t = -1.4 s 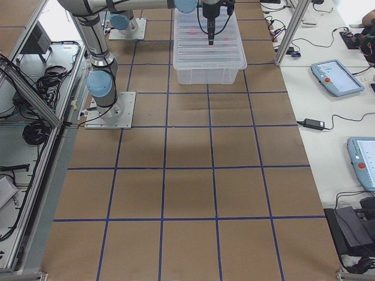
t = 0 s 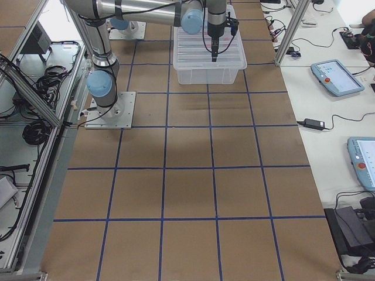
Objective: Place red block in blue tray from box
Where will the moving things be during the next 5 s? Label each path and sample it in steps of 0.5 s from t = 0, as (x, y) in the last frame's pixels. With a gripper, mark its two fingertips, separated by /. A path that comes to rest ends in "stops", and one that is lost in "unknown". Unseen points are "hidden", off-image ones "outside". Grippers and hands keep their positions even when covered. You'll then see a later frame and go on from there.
clear plastic box lid: (208, 35) (208, 37) (208, 38) (209, 44) (209, 52) stops
robot's left gripper: outside outside outside outside outside outside (206, 0)/(205, 7) (207, 11)/(206, 18) (208, 18)/(207, 25) (208, 23)/(207, 31) (208, 27)/(208, 34)
robot's right gripper: (214, 50)/(214, 61) (214, 65)/(214, 75) (213, 70)/(213, 79) (214, 77)/(214, 86) (216, 88)/(214, 98) (216, 89)/(215, 100) (217, 63)/(218, 75) (212, 37)/(213, 49) stops

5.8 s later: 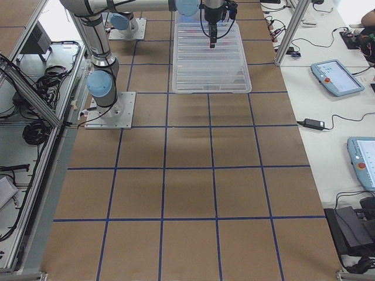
clear plastic box lid: (210, 55) (210, 55) (210, 55) (210, 55) (210, 55) (210, 55) (210, 54) (210, 53) (210, 50) (209, 42) (208, 35)
robot's left gripper: (208, 32)/(208, 35) (211, 28)/(211, 31) (213, 14)/(213, 17) outside outside (207, 4)/(207, 6) (208, 4)/(207, 8) outside outside outside outside
robot's right gripper: (211, 36)/(212, 48) (211, 36)/(212, 48) (211, 36)/(213, 48) (212, 37)/(213, 49) (215, 44)/(215, 56) (215, 69)/(216, 81) (208, 95)/(209, 108) (210, 97)/(210, 110) (213, 89)/(214, 102) (214, 78)/(215, 90) (212, 68)/(214, 79)

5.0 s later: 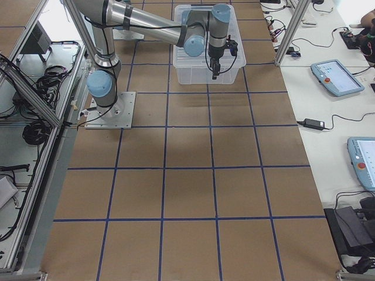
robot's right gripper: (212, 67)/(214, 79) (214, 55)/(217, 66) (206, 40)/(208, 52) stops

